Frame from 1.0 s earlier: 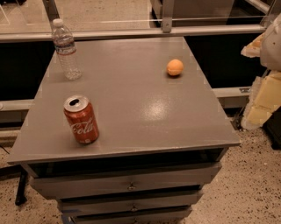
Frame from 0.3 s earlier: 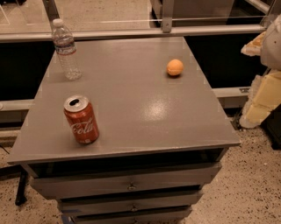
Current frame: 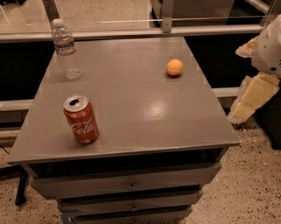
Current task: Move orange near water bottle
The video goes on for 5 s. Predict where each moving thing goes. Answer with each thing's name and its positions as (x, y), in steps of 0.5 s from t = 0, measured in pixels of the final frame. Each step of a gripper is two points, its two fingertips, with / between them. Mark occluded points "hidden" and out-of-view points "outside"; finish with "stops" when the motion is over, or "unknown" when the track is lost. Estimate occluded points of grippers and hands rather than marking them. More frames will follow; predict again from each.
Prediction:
orange: (175, 67) (175, 67) (175, 67) (175, 67) (175, 67) (175, 67) (176, 66) (171, 64) (156, 60) (138, 58) (133, 59)
robot gripper with yellow fingers: (232, 120)/(237, 52) (206, 108)/(220, 51) (185, 95)/(206, 48) (178, 88)/(201, 48) (170, 81)/(196, 48) (166, 75)/(189, 52) (168, 70)/(177, 60) (163, 68)/(171, 58) (149, 64)/(156, 55) (130, 62)/(138, 53) (126, 63)/(133, 53)

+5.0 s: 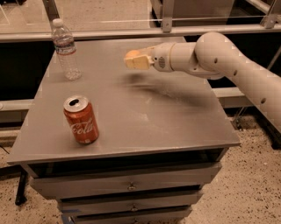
orange: (133, 59) (116, 61) (99, 64) (87, 66) (82, 69) (83, 70) (83, 70) (84, 71) (82, 74) stops
robot gripper with yellow fingers: (126, 63)/(133, 53) (108, 65)/(117, 56) (91, 68)/(100, 58) (79, 70)/(88, 60) (75, 72)/(84, 62) (75, 74)/(84, 63) (76, 74)/(85, 64) (76, 75)/(90, 61) (75, 80)/(103, 54) (87, 74)/(114, 48) (124, 56)/(148, 31)

